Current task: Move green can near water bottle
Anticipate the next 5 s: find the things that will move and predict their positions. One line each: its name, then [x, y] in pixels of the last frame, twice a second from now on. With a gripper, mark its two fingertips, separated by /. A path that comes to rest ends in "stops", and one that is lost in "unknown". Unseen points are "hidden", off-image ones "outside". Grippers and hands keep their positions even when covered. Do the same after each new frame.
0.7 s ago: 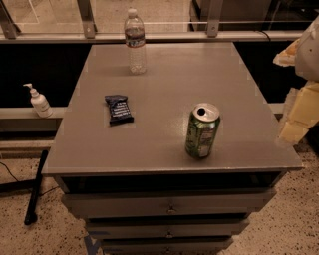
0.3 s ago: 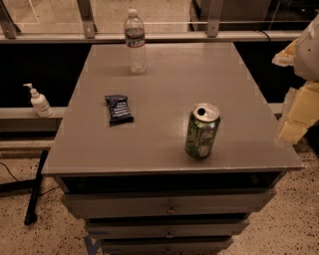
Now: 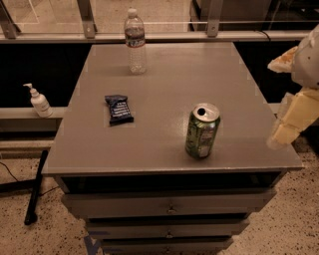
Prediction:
green soda can: [202, 131] [202, 131] [202, 131] [202, 131] [202, 131] [202, 130] [202, 126] [207, 116] [212, 106] [209, 96] [197, 76]
robot gripper with yellow fingers: [269, 144]/[269, 66] [254, 152]/[255, 85] [240, 156]/[241, 96] [228, 160]/[227, 102] [214, 160]/[216, 109] [203, 155]/[208, 113] [199, 145]/[205, 115] [201, 133]/[209, 109] [205, 123]/[213, 99] [201, 112]/[210, 89] [191, 91]/[199, 70]

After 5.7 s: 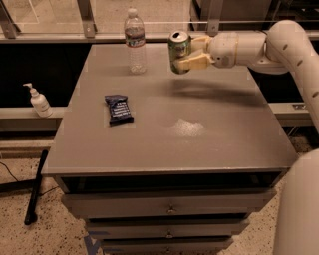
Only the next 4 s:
green soda can: [179, 52] [173, 46] [169, 48] [163, 54] [159, 58] [159, 57] [160, 56] stops
robot gripper with yellow fingers: [175, 64]/[181, 46] [168, 58]/[175, 40] [165, 59]/[171, 42] [159, 64]/[165, 48] [155, 67]/[161, 51] [154, 66]/[161, 51] [154, 69]/[163, 49] [156, 75]/[170, 46] [167, 75]/[184, 41]

